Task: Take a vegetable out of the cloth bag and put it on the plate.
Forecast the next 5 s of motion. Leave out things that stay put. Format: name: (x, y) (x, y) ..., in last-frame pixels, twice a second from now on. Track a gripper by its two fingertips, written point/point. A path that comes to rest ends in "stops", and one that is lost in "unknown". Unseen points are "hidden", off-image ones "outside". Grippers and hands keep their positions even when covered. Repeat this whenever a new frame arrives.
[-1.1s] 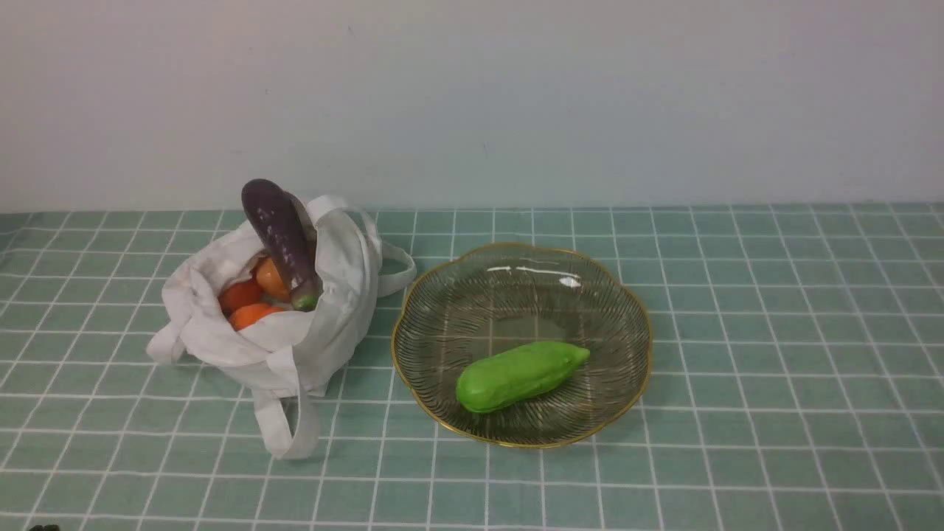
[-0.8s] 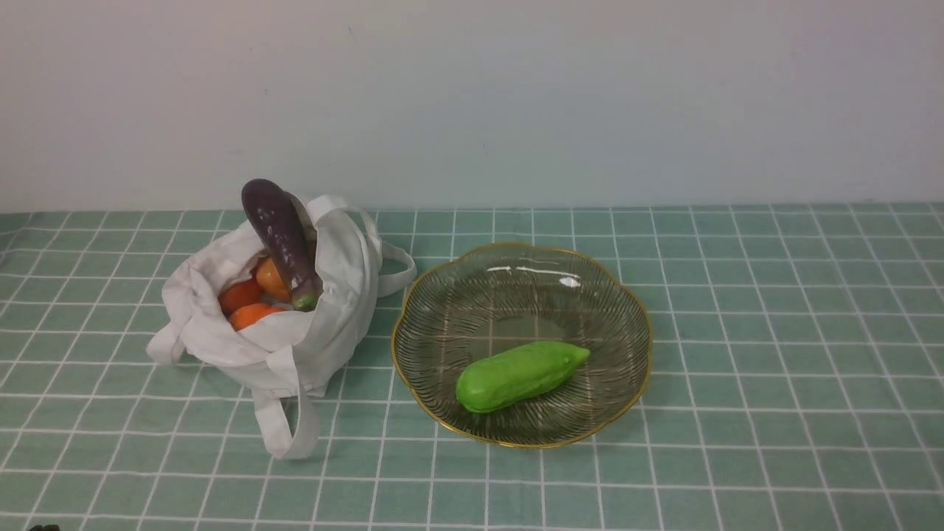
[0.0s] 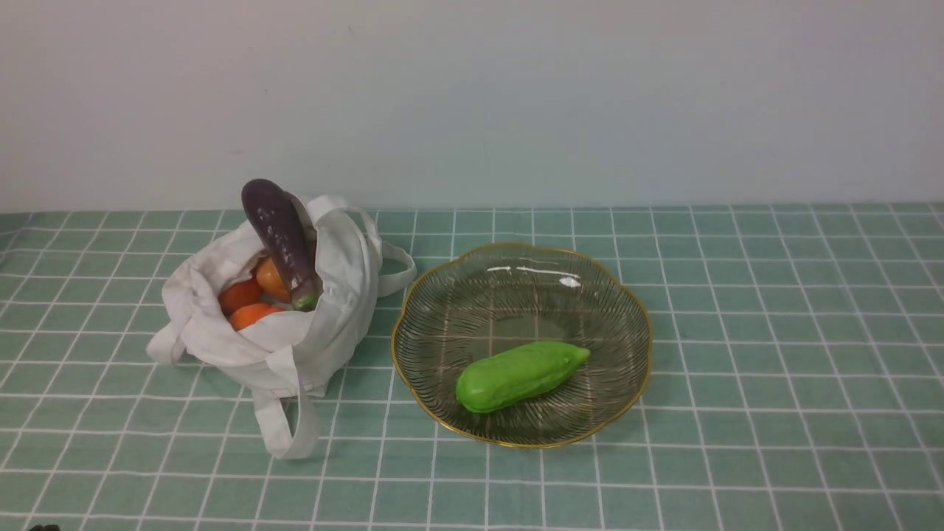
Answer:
purple eggplant: (282, 242) (282, 242) (282, 242) (282, 242) (282, 242) (282, 242) (267, 234) (223, 210) (320, 224) (469, 293) (519, 321)
robot's left gripper: outside outside outside (91, 459)/(91, 459) (205, 386)/(205, 386) (253, 238)/(279, 231) (251, 229)/(301, 216) (247, 220)/(285, 210) (243, 175)/(292, 187) (487, 256)/(512, 293) (475, 238)/(521, 289)

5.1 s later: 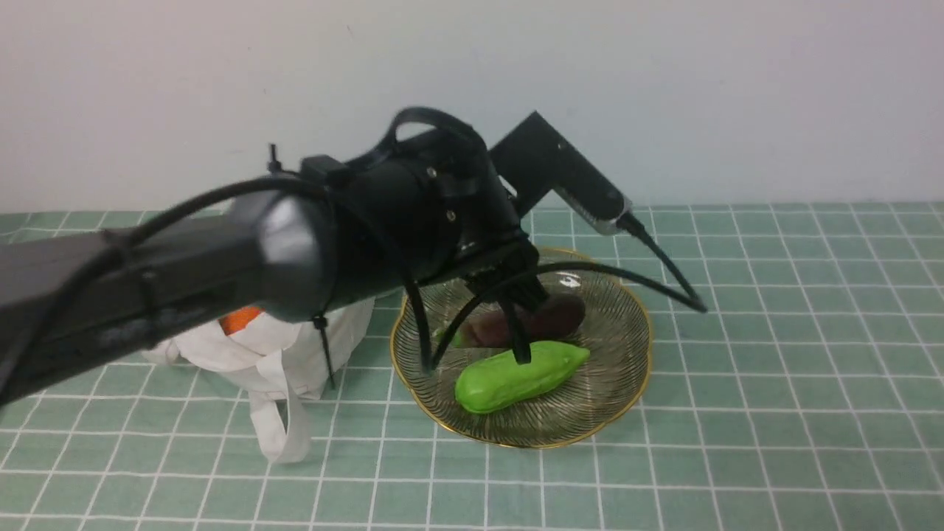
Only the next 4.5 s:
robot's left gripper: (462, 227)/(501, 265) (282, 339)/(284, 340) (271, 477)/(272, 478) (256, 504)/(257, 505) (112, 504)/(113, 505) outside stops

